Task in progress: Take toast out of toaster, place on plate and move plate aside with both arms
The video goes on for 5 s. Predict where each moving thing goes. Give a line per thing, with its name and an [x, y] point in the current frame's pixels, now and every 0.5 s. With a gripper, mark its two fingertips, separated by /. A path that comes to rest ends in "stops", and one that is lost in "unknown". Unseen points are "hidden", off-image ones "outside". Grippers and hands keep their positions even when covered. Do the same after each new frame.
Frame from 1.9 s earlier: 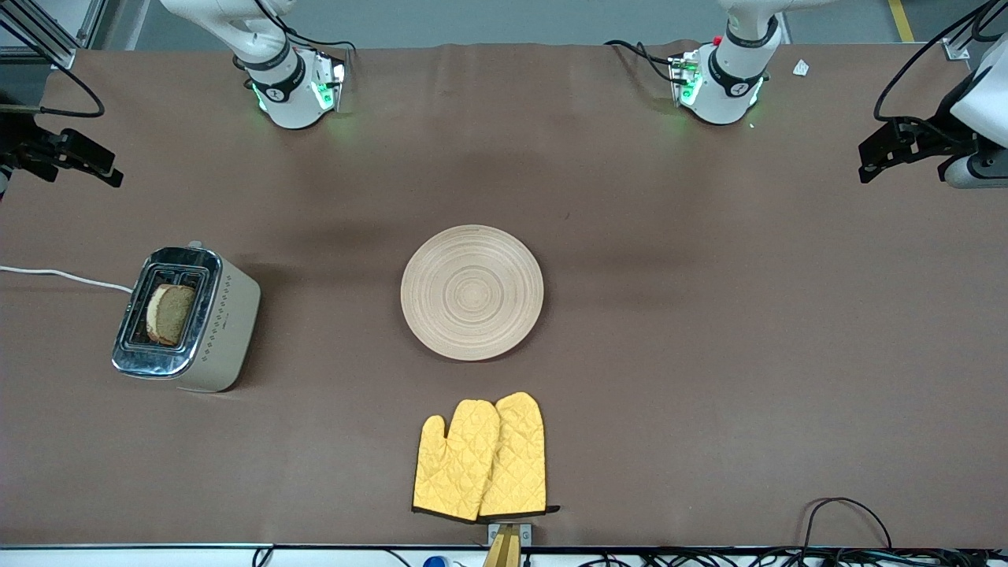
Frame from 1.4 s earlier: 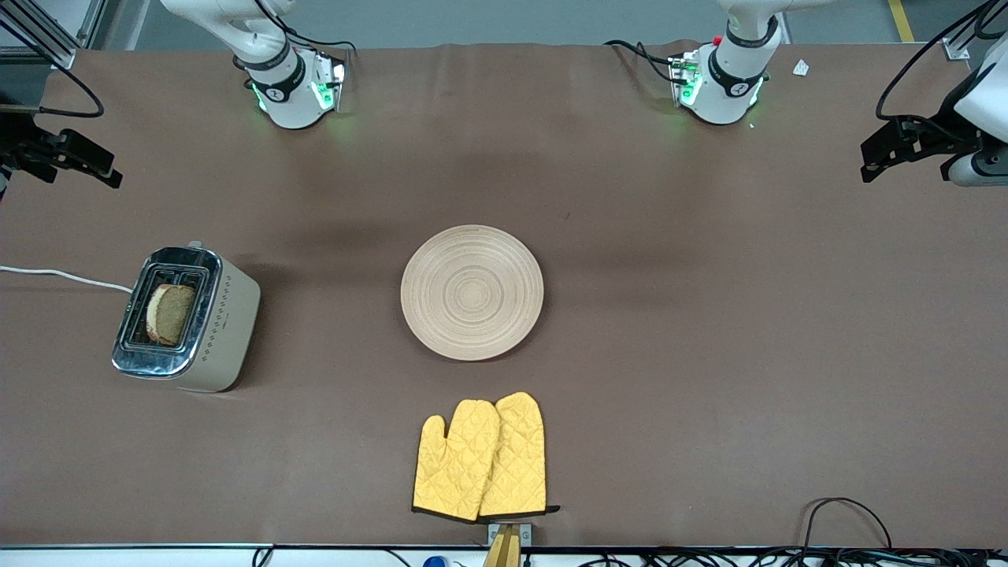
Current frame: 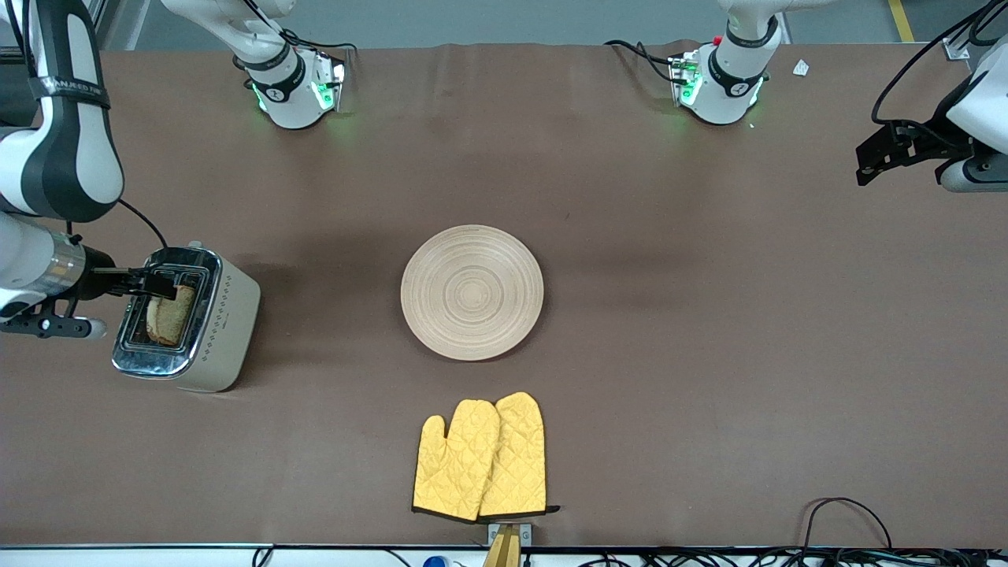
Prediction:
slice of toast: [176, 315] [176, 315] [176, 315] [176, 315] [172, 315] [159, 283] [242, 263] [356, 260] [438, 267] [445, 276] [451, 284]
robot's right gripper: [121, 291]/[170, 295] [133, 297]/[173, 300] [137, 300]/[170, 303] [145, 302]/[168, 304] [154, 304]/[157, 305] [111, 269]/[115, 269] [219, 229]/[223, 229] [326, 244]/[328, 243] [431, 247]/[433, 246] [441, 275]/[444, 274] [433, 288]/[435, 288]

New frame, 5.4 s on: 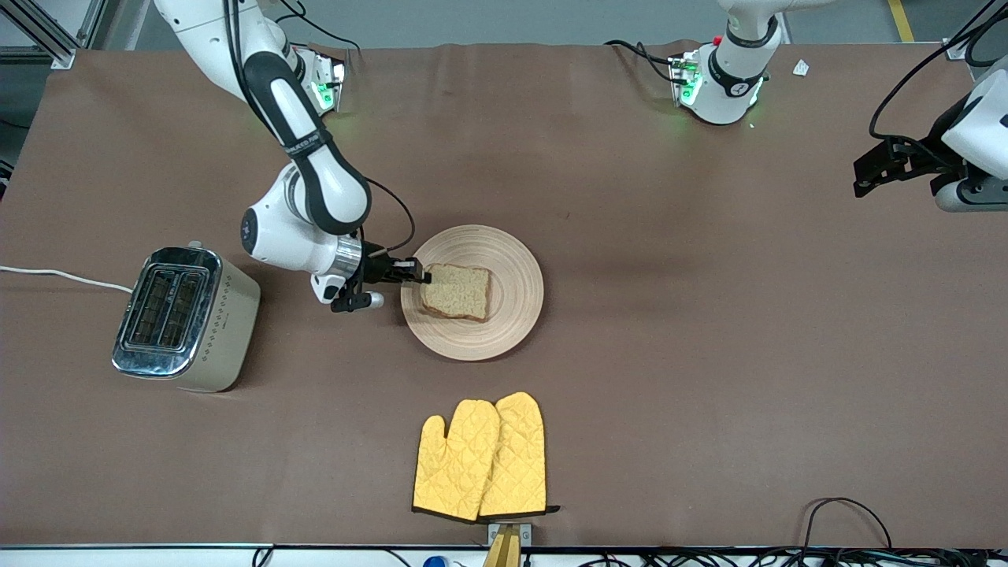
robot's left gripper: [859, 191]/[929, 190] [860, 191]/[929, 190] [859, 192]/[928, 191] [858, 194]/[927, 193] [858, 194]/[927, 193] [854, 197]/[923, 197] [780, 245]/[832, 250] [692, 298]/[727, 307] [650, 319]/[675, 331] [613, 330]/[631, 341] [572, 317]/[584, 327]
robot's right gripper: [428, 280]/[430, 279] [412, 273]/[414, 273] [400, 272]/[420, 268] [399, 265]/[425, 261] [346, 266]/[376, 258] [192, 249]/[231, 235] [77, 218]/[134, 207] [40, 215]/[105, 210] [45, 221]/[109, 216] stops

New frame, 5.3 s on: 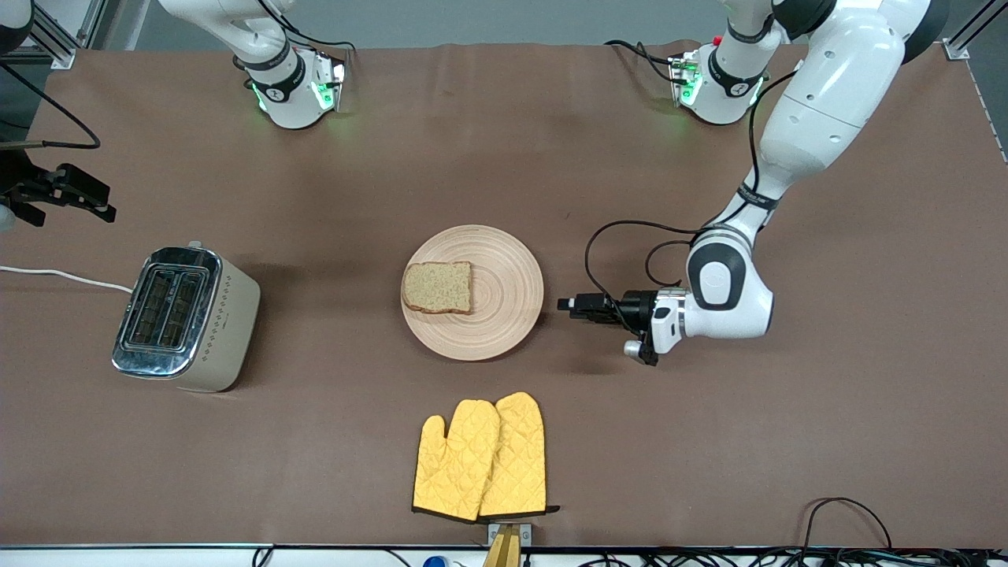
slice of toast: [438, 287] [438, 287] [438, 287] [444, 294] [454, 305] [464, 317] [499, 331] [607, 338] [680, 340] [713, 335] [718, 333]
round wooden plate: [473, 291] [473, 291] [473, 291] [478, 298] [487, 308] [496, 319] [533, 331] [643, 338] [716, 339] [747, 333] [749, 328]
robot's left gripper: [558, 304]/[569, 312] [542, 287]/[552, 294] [540, 284]/[548, 289] [533, 285]/[539, 289] [534, 289]/[536, 290] [546, 304]/[548, 304] [601, 319]/[602, 320] [712, 324]/[713, 324] [783, 323]/[784, 324] [813, 314]/[814, 315] [808, 308]/[808, 309]

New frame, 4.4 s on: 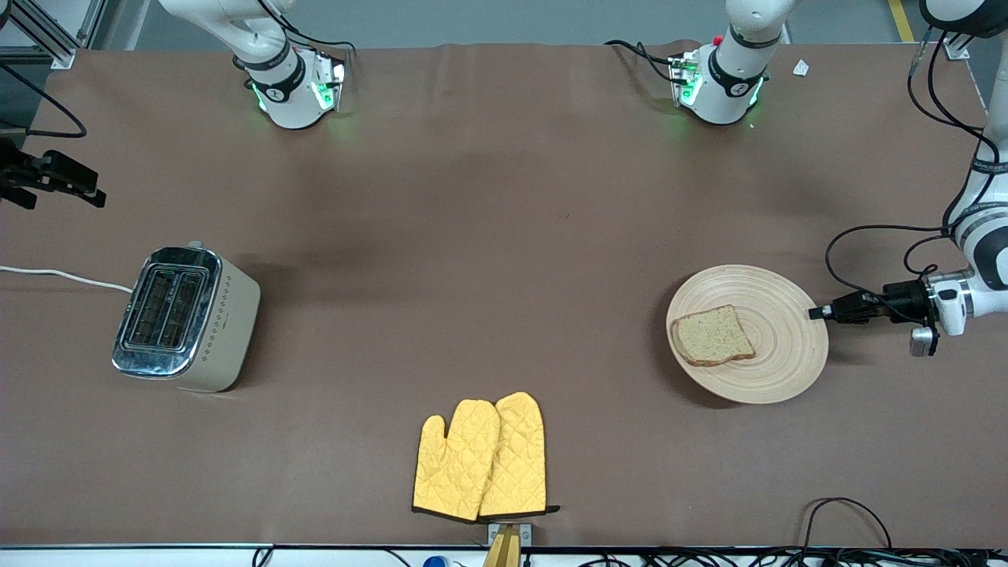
robot's left gripper: [811, 316]/[811, 317] [812, 310]/[812, 311] [802, 305]/[802, 307] [834, 314]/[834, 321] [861, 322]/[868, 330] [898, 307]/[915, 318] [903, 292]/[929, 304] [893, 290]/[926, 304] [895, 281]/[943, 293] [898, 276]/[947, 282] [887, 266]/[940, 266]
robot's right gripper: [36, 203]/[100, 201] [36, 203]/[100, 201] [38, 204]/[102, 202] [46, 200]/[108, 197] [18, 193]/[88, 191] [11, 191]/[84, 189] [19, 184]/[91, 182] [18, 182]/[90, 180] [31, 179]/[98, 176] stops

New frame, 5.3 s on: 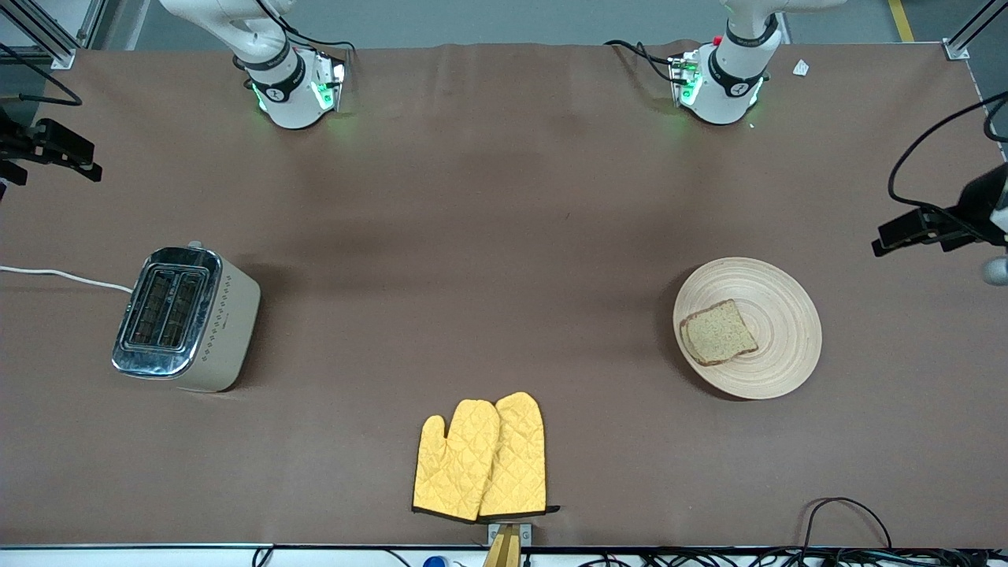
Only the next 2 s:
robot's left gripper: [878, 250]/[939, 245] [854, 219]/[922, 217] [842, 202]/[910, 201] [844, 197]/[912, 194] [851, 194]/[919, 191]

